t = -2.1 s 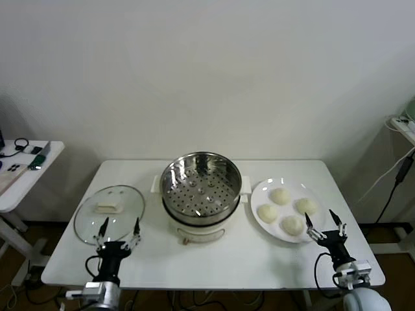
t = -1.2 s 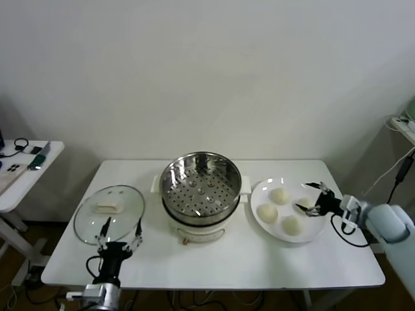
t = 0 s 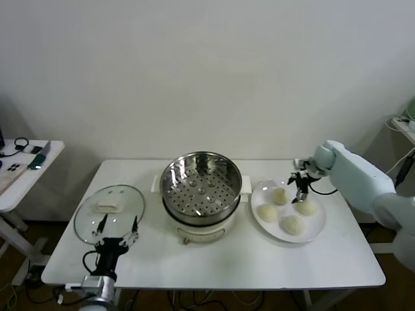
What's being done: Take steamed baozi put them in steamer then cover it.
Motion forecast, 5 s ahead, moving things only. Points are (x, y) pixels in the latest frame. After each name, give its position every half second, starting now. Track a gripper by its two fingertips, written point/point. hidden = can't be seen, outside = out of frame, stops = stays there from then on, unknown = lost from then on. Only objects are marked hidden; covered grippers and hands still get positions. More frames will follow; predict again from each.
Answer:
white baozi: (280, 196) (280, 196) (280, 196) (281, 194) (280, 179) (264, 152) (230, 156) (205, 175) (202, 178) stops
robot's left gripper: (108, 213)/(137, 215) (108, 215)/(136, 216) (107, 216)/(136, 217) (106, 217)/(135, 218) (105, 218)/(135, 219) (107, 219)/(136, 221) (108, 222)/(137, 223) (107, 223)/(136, 224) (106, 226)/(135, 226) stops
robot's right gripper: (289, 186)/(292, 205) (282, 188)/(286, 206) (283, 190)/(287, 206) (283, 189)/(287, 204) (281, 164)/(288, 180) (252, 142)/(266, 156) (213, 158)/(233, 165) (196, 173)/(216, 177) (195, 176)/(214, 179) (194, 175)/(216, 178) (206, 161)/(228, 171)

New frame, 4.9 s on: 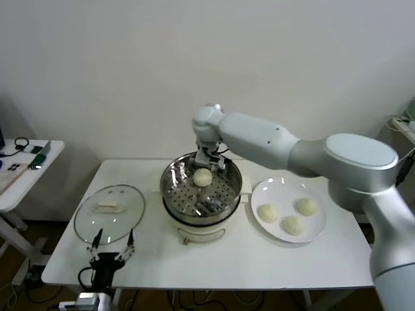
white baozi: (267, 213) (267, 213) (267, 213) (267, 213) (267, 213) (268, 207) (271, 195) (257, 168) (232, 165) (201, 180) (187, 190)
robot's left gripper: (103, 228)/(133, 227) (105, 226)/(134, 227) (105, 227)/(135, 228) (103, 232)/(133, 232) (103, 232)/(133, 232) (103, 234)/(133, 234) (103, 234)/(133, 234) (111, 235)/(140, 236) stops
robot's right gripper: (202, 165)/(224, 172) (244, 157)/(257, 177) (278, 187)/(284, 209) (277, 199)/(281, 220) (272, 204)/(275, 224) (272, 206)/(274, 223) (276, 189)/(277, 206) (266, 154)/(266, 172) (216, 159)/(217, 177) (196, 176)/(198, 193) (191, 185)/(194, 202)

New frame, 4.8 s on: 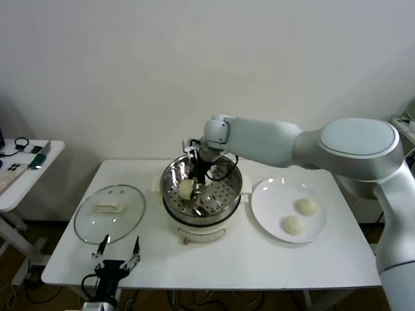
white baozi: (292, 225) (292, 225) (292, 225) (292, 225) (292, 225) (292, 225) (292, 225) (293, 223) (283, 196) (266, 172) (240, 185)
robot's left gripper: (109, 234)/(139, 235) (109, 234)/(139, 236) (109, 232)/(139, 233) (108, 232)/(138, 232) (104, 233)/(134, 233) (102, 237)/(133, 236) (102, 238)/(133, 237) (102, 238)/(133, 237) (104, 238)/(135, 238) (107, 238)/(137, 238) (109, 239)/(139, 240)
robot's right gripper: (192, 183)/(194, 200) (191, 182)/(195, 203) (213, 167)/(218, 188) (272, 172)/(279, 194) (296, 200)/(303, 222) (299, 215)/(307, 237) (295, 216)/(302, 237) (294, 217)/(301, 235) (285, 189)/(296, 206) (255, 162)/(275, 174) (213, 177)/(235, 181)

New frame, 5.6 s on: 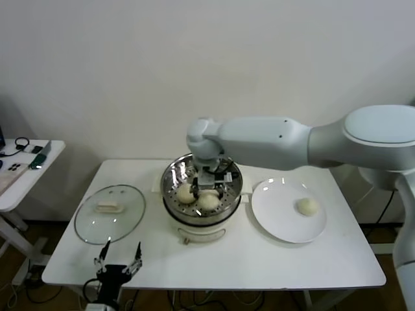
white baozi: (307, 207) (307, 207) (307, 207) (307, 207) (307, 207) (307, 207) (307, 207) (306, 204) (304, 200) (298, 191) (274, 155)
robot's left gripper: (112, 239)/(141, 241) (110, 237)/(139, 239) (109, 236)/(138, 237) (109, 235)/(139, 236) (109, 234)/(139, 236) (106, 237)/(136, 238) (105, 238)/(135, 238) (105, 237)/(135, 237) (105, 237)/(135, 237) (107, 236)/(136, 236) (111, 229)/(141, 230)
robot's right gripper: (201, 200)/(223, 200) (199, 204)/(223, 204) (198, 199)/(223, 199) (226, 170)/(249, 182) (282, 166)/(293, 187) (307, 187)/(316, 208) (313, 196)/(320, 216) (309, 198)/(315, 217) (309, 200)/(313, 216) (303, 186)/(305, 202) (276, 149)/(277, 166)

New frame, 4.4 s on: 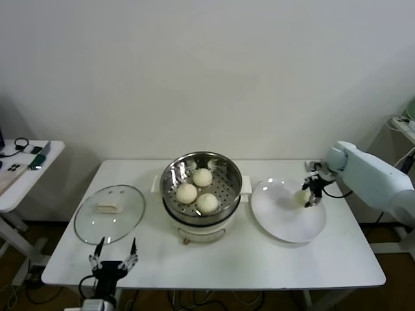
white baozi: (303, 198) (279, 163) (252, 163) (225, 173) (221, 182) stops
robot's left gripper: (105, 236)/(135, 237) (110, 230)/(140, 231) (115, 231)/(144, 234) (112, 231)/(142, 234) (110, 231)/(139, 234) (110, 232)/(139, 235) (109, 232)/(139, 235) (108, 230)/(138, 232) (105, 223)/(136, 227) (97, 213)/(129, 219) (95, 205)/(118, 218)
robot's right gripper: (305, 191)/(308, 208) (282, 155)/(283, 172) (250, 147)/(251, 164) (226, 164)/(228, 182) (224, 178)/(226, 195) (226, 178)/(228, 195) (225, 174)/(227, 194) (222, 156)/(222, 177) (231, 140)/(221, 161) (263, 139)/(244, 153) (296, 162)/(273, 169)

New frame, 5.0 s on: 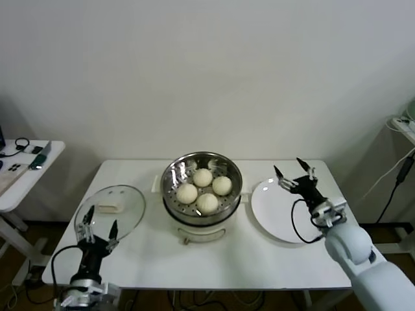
glass lid with white handle: (110, 214) (110, 214) (110, 214) (110, 214) (110, 214) (110, 214) (109, 215) (105, 214) (91, 207) (89, 196) (118, 185)
robot's left gripper: (95, 205)/(118, 218) (98, 205)/(109, 221) (102, 197)/(108, 213) (102, 193)/(108, 209) (103, 187)/(109, 202) (105, 188)/(109, 201) (108, 194)/(110, 198) (106, 194)/(107, 195) (91, 184)/(92, 186) (79, 171)/(80, 172) (109, 161)/(110, 163)
robot's right gripper: (296, 162)/(273, 169) (317, 186)/(292, 191) (321, 195)/(296, 200) (322, 200)/(297, 205) (321, 202)/(296, 207) (320, 204)/(295, 209) (318, 204)/(294, 209) (319, 202)/(294, 207) (319, 200)/(295, 205) (316, 198)/(292, 203) (311, 196)/(288, 202)

